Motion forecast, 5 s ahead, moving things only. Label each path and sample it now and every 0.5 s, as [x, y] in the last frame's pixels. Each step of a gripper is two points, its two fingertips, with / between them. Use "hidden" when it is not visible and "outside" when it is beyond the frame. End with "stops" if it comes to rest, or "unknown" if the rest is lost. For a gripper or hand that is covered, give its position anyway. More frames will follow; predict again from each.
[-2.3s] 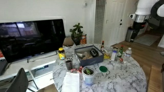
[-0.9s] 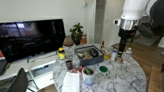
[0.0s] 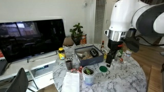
white and green pouch: [89, 75] [89, 75] [89, 75] [89, 75] [89, 75] [90, 75] [91, 70] [99, 61] [112, 65] [115, 76] [115, 79]
gripper: [112, 59]/[109, 66] [100, 65]/[92, 70] [93, 66]/[85, 71] [89, 69]/[85, 71] [89, 70]/[87, 71] [89, 71]/[88, 71] [90, 64]/[90, 64] [97, 54]/[97, 54] [111, 57]/[111, 58] [113, 70]/[113, 70] [112, 71]/[109, 73]

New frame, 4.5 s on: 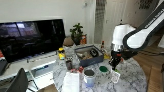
clear plastic container with purple end: [89, 77] [89, 77] [89, 77] [89, 77] [89, 77] [90, 76] [92, 75] [93, 74] [94, 72] [94, 72] [92, 72]
silver can with teal label: [89, 76] [89, 76] [89, 76] [89, 76] [89, 76] [90, 76] [92, 74] [93, 73] [95, 71] [94, 71] [92, 72]
gripper: [113, 69]/[113, 69] [112, 72]/[110, 73] [104, 63]/[97, 66] [97, 64]/[90, 68] [98, 70]/[92, 75] [97, 73]/[95, 74] [94, 76]/[94, 76] [95, 74]/[93, 74] [101, 72]/[96, 73] [108, 69]/[100, 71] [107, 69]/[99, 70]

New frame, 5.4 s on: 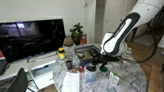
clear plastic container with purple end: [90, 73] [93, 72] [98, 70] [99, 71] [101, 73] stops
silver can with teal label: [90, 72] [94, 71] [99, 70] [100, 71] [102, 73] stops
gripper: [101, 68]/[94, 68] [104, 68]/[97, 69] [109, 67]/[102, 68] [112, 69]/[104, 67] [117, 69]/[109, 67] [116, 64]/[108, 65] [109, 57]/[104, 60] [102, 58]/[97, 63] [101, 60]/[98, 66] [98, 65]/[99, 72] [96, 66]/[100, 74]

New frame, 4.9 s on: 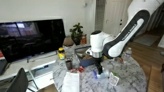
clear plastic container with purple end: [101, 73] [101, 73] [101, 73] [101, 73] [101, 73] [99, 73] [95, 73] [91, 72] [87, 71] [89, 72] [88, 73]
silver can with teal label: [102, 73] [102, 73] [102, 73] [102, 73] [102, 73] [101, 74] [96, 74] [95, 74] [95, 74] [100, 75] [100, 75]
gripper: [96, 66]/[100, 74] [96, 67]/[99, 74] [95, 69]/[99, 76] [95, 70]/[99, 76] [95, 70]/[99, 76] [94, 70]/[97, 75] [90, 69]/[92, 74] [89, 69]/[91, 74] [84, 66]/[86, 72] [86, 67]/[89, 72] [85, 67]/[88, 73]

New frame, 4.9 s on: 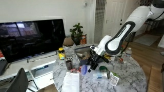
clear plastic container with purple end: [89, 72] [86, 75] [82, 75] [81, 74] [83, 73] [85, 73] [86, 72] stops
gripper: [86, 67]/[89, 72] [82, 69]/[85, 75] [78, 69]/[81, 75] [79, 67]/[81, 74] [80, 66]/[82, 73] [83, 66]/[87, 73] [88, 66]/[92, 72] [92, 65]/[97, 71] [94, 67]/[98, 73] [95, 69]/[99, 75] [96, 73]/[100, 79]

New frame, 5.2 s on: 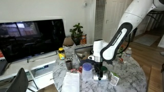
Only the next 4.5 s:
clear plastic container with purple end: [87, 72] [86, 72] [86, 72] [85, 71] [85, 71] [85, 71] [85, 70] [86, 70] [86, 69] [87, 68]
silver can with teal label: [100, 77] [99, 76] [98, 76] [97, 76] [96, 75] [95, 75] [96, 74] [96, 73] [96, 72] [98, 70]
gripper: [97, 74]/[100, 80] [94, 74]/[98, 79] [94, 73]/[99, 78] [93, 74]/[98, 78] [92, 75]/[97, 79] [91, 73]/[96, 77] [92, 69]/[97, 73] [93, 70]/[98, 74] [93, 69]/[98, 74] [94, 67]/[99, 72]

